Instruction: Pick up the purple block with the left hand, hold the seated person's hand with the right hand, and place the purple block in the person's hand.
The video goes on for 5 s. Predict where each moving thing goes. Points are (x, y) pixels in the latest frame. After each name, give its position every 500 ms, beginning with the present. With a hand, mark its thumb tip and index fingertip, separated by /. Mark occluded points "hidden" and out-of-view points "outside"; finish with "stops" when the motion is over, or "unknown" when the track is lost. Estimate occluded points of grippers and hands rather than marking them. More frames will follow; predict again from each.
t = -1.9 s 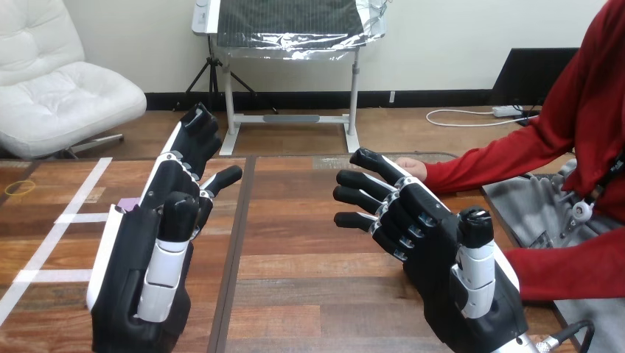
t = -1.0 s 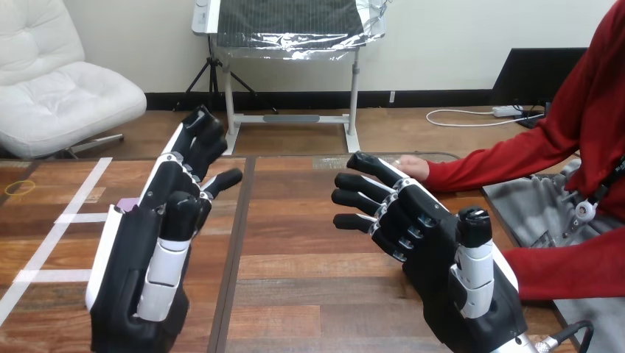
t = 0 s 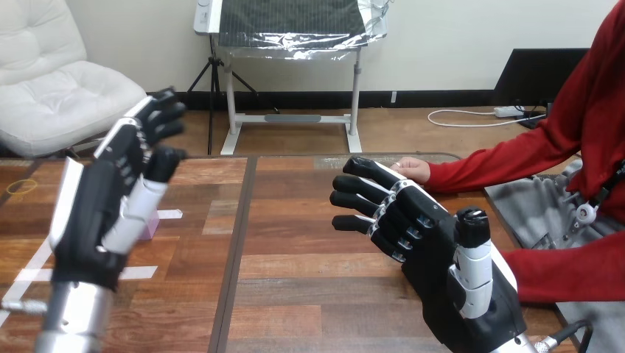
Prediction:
left robot hand: (172, 151)/(169, 91) (156, 132)/(148, 87) (154, 121)/(140, 87) (175, 131)/(152, 97) (193, 159)/(161, 119) (199, 183)/(165, 140) (197, 198)/(164, 157) (189, 209)/(155, 165) (173, 225)/(148, 172) (164, 232)/(146, 176) (156, 236)/(145, 179)

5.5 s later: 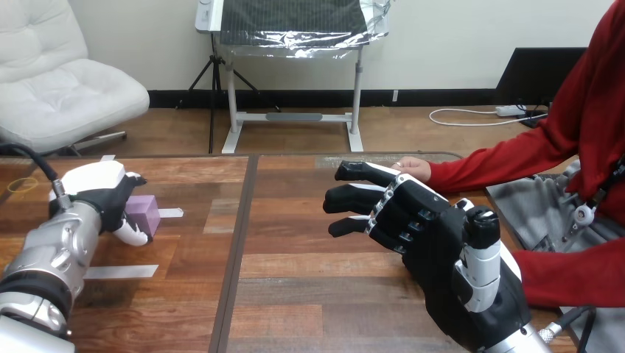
purple block: (139, 216) (139, 216) (139, 218) (139, 222) (139, 225) (139, 229) (137, 235) (136, 240) stops
left robot hand: (148, 240)/(145, 181) (152, 237)/(150, 188) (156, 232)/(154, 198) (163, 222)/(155, 207) (167, 215)/(156, 211) (167, 213)/(155, 211) (166, 211)/(152, 208) (165, 209)/(149, 206) (170, 179)/(151, 176) (174, 152)/(155, 148) (170, 149)/(155, 121)

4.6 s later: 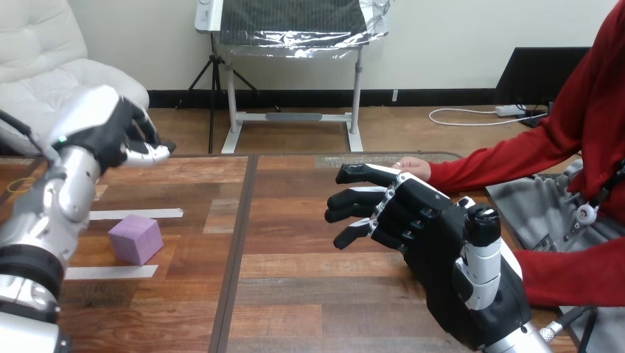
left robot hand: (174, 147)/(157, 143) (170, 150)/(152, 117) (172, 163)/(141, 114) (172, 195)/(138, 142) (165, 235)/(144, 178) (163, 250)/(142, 193) (161, 265)/(140, 209) (163, 267)/(140, 214) (162, 263)/(141, 210) (163, 262)/(148, 208) (159, 264)/(153, 213)

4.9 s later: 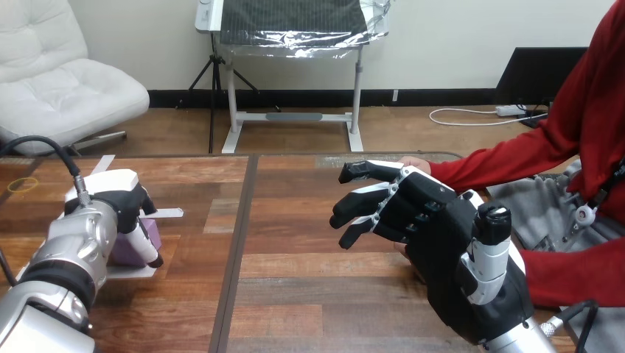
purple block: (135, 242) (139, 247) (136, 261) (133, 263) (130, 265) (127, 267) (120, 270) (113, 272) stops
left robot hand: (158, 264)/(152, 212) (162, 262)/(155, 216) (169, 263)/(158, 225) (169, 265)/(157, 231) (166, 268)/(154, 234) (161, 271)/(150, 234) (155, 275)/(145, 234) (148, 279)/(139, 233) (146, 264)/(138, 217) (153, 238)/(144, 191) (158, 223)/(148, 175)

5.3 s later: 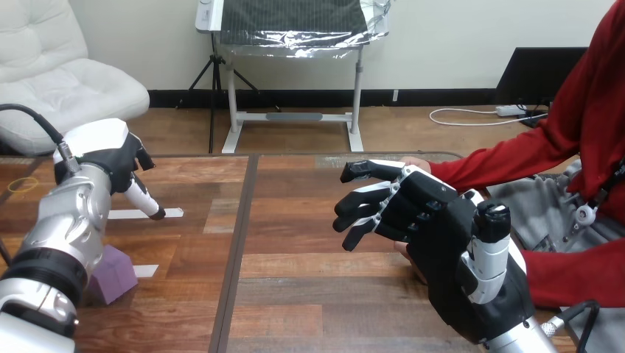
left robot hand: (160, 216)/(150, 167) (160, 220)/(143, 172) (160, 224)/(137, 176) (163, 229)/(136, 181) (165, 233)/(134, 186) (163, 244)/(131, 200) (161, 249)/(130, 206) (159, 254)/(128, 212) (158, 266)/(126, 221) (156, 278)/(123, 231) (157, 281)/(124, 233)

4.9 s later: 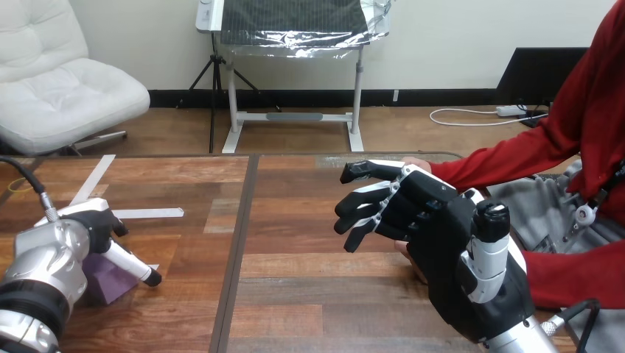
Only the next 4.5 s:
purple block: (109, 275) (109, 275) (107, 275) (106, 275) (106, 275) (106, 275) (103, 275) (95, 279) (90, 283) (90, 285)
left robot hand: (157, 281)/(124, 233) (156, 280)/(124, 231) (150, 282)/(120, 231) (144, 290)/(119, 238) (136, 295)/(119, 240) (135, 292)/(125, 247) (136, 278)/(127, 246) (130, 273)/(121, 251) (128, 277)/(118, 256) (130, 278)/(120, 257)

